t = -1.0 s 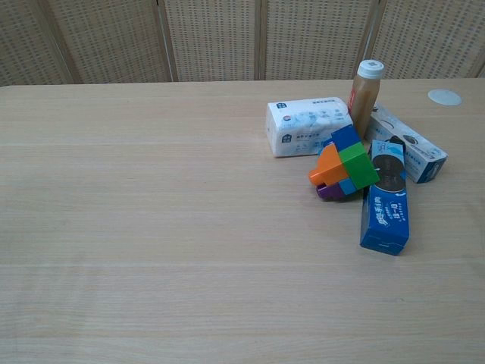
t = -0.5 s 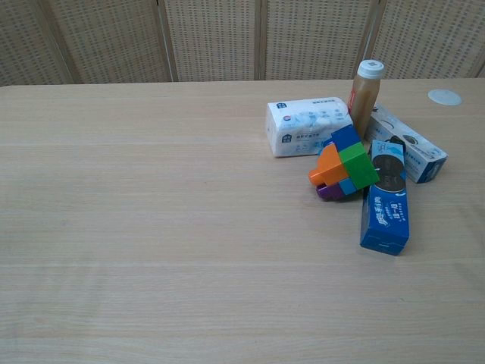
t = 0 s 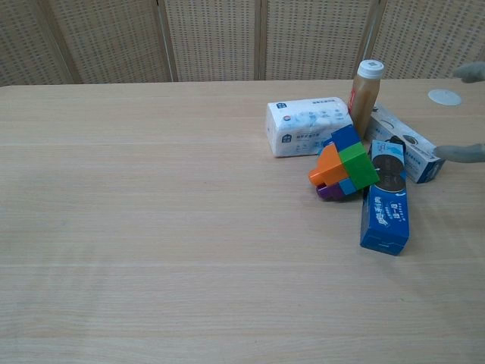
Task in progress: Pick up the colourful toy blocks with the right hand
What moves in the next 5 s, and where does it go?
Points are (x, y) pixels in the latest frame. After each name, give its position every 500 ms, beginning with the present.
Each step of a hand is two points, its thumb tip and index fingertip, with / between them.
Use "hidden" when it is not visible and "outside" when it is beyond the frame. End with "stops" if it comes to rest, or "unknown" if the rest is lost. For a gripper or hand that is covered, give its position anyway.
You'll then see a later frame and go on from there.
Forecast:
colourful toy blocks: (343, 165) (343, 165) (343, 165) (343, 165) (343, 165) (341, 166) (340, 166) (346, 158) (362, 106) (381, 27) (388, 0)
dark blue cookie box: (385, 198) (385, 198) (385, 198) (385, 198) (385, 198) (385, 198) (390, 201) (397, 205) stops
right robot hand: (435, 152)/(454, 73) (392, 177)/(400, 100) (359, 195)/(360, 120) (343, 200)/(342, 122) (327, 195)/(323, 121) (323, 192)/(311, 127) (337, 192)/(314, 129) (354, 187)/(323, 120) (368, 140)/(340, 70) (386, 52)/(360, 7) (397, 4)/(371, 0)

